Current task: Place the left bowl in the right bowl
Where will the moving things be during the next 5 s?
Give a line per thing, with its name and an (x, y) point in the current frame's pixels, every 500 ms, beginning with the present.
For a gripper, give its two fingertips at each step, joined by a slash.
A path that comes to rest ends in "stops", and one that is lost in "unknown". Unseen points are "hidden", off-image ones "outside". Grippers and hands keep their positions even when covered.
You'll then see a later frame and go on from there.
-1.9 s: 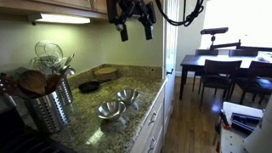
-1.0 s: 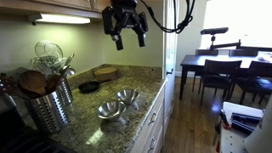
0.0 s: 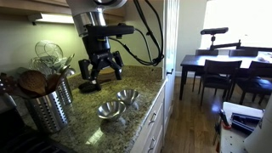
gripper: (118, 80)/(99, 89) (113, 88)/(96, 99) (114, 97)/(98, 109) (113, 103)/(98, 115) (108, 108)/(92, 121) (108, 111)/(93, 124) (109, 112)/(95, 125) (108, 116)/(99, 124) (105, 119)/(103, 121) (104, 117)/(103, 118) (103, 113)/(102, 114)

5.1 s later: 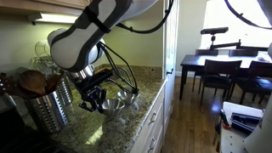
stainless steel bowl: (112, 108) (108, 96) (116, 90) (123, 89) (130, 89) (131, 89) (131, 90) (129, 90) (129, 92) stops
gripper: (103, 112)/(102, 113) (99, 101)/(98, 102) (108, 94)/(107, 95) (116, 94)/(115, 95) (123, 93)/(122, 94) (124, 92)/(123, 93) (123, 93)/(122, 94) (121, 94)/(120, 95) (121, 95)/(119, 95) stops

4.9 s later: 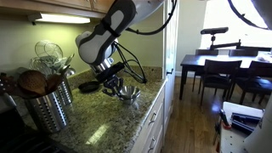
stainless steel bowl: (129, 93) (128, 94) (127, 94) (125, 95) (121, 96) (120, 97) (122, 97) stops
stainless steel bowl: (129, 97) (128, 97) (127, 96) (125, 97) (122, 98) (121, 99) (123, 98) stops
gripper: (121, 96)/(120, 97) (121, 97)/(120, 98) (120, 97)/(119, 98) (121, 95)/(117, 99) (123, 92)/(113, 100) (124, 91)/(112, 99) (123, 88)/(110, 96) (121, 87)/(108, 94) (119, 84)/(105, 91) (118, 82)/(103, 90) (120, 85)/(103, 94)

